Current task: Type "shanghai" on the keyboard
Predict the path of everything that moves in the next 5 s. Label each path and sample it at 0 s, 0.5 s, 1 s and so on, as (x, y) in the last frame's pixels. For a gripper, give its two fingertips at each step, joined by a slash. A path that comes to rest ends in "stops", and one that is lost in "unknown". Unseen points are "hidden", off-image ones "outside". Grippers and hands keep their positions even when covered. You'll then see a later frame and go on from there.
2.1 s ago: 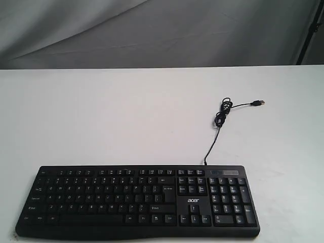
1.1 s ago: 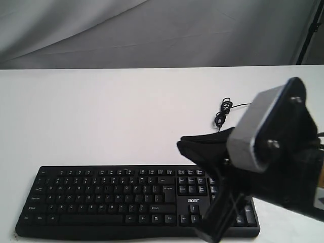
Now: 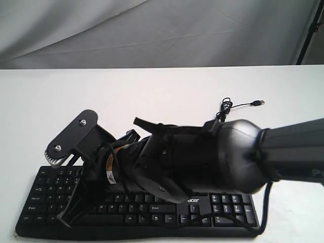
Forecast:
robot's right gripper: (82, 176)/(82, 176) (89, 188)/(89, 188) (69, 180)/(69, 180) (54, 195)/(54, 195) (55, 195)/(55, 195) (55, 196)/(55, 196) (55, 196)/(55, 196) (91, 186)/(91, 186) (93, 187)/(93, 187) (94, 193)/(94, 193) (92, 195)/(92, 195)

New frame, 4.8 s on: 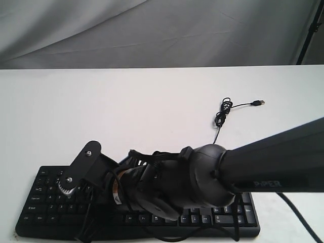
robot's right gripper: (92, 195)/(92, 195) (93, 194)/(93, 194) (95, 192)/(95, 192) (47, 180)/(47, 180) (44, 190)/(44, 190) (44, 192)/(44, 192) (46, 196)/(46, 196) (46, 196)/(46, 196) (65, 185)/(65, 185) (93, 202)/(93, 202) (94, 205)/(94, 205)

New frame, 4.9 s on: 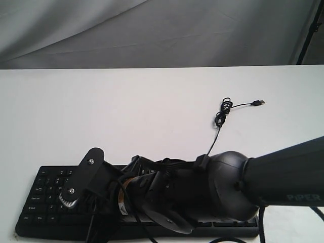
robot's right gripper: (94, 205)/(94, 205) (96, 202)/(96, 202) (97, 201)/(97, 201) (98, 204)/(98, 204) (99, 204)/(99, 204) (84, 187)/(84, 187) (84, 192)/(84, 192) (85, 196)/(85, 196) (97, 197)/(97, 197) stops

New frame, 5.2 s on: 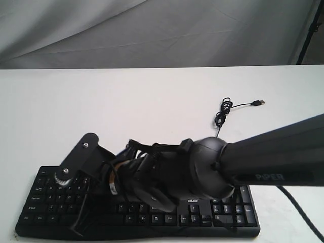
robot's right gripper: (89, 187)/(89, 187) (39, 185)/(39, 185) (44, 192)/(44, 192) (43, 193)/(43, 193) (45, 195)/(45, 195) (47, 197)/(47, 197) (47, 197)/(47, 197) (47, 197)/(47, 197) (47, 196)/(47, 196) (42, 192)/(42, 192) (108, 179)/(108, 179)

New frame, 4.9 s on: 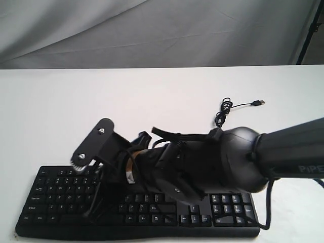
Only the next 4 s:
robot's right gripper: (98, 176)/(98, 176) (113, 181)/(113, 181) (114, 186)/(114, 186) (119, 184)/(119, 184) (169, 216)/(169, 216) (204, 225)/(204, 225) outside outside outside

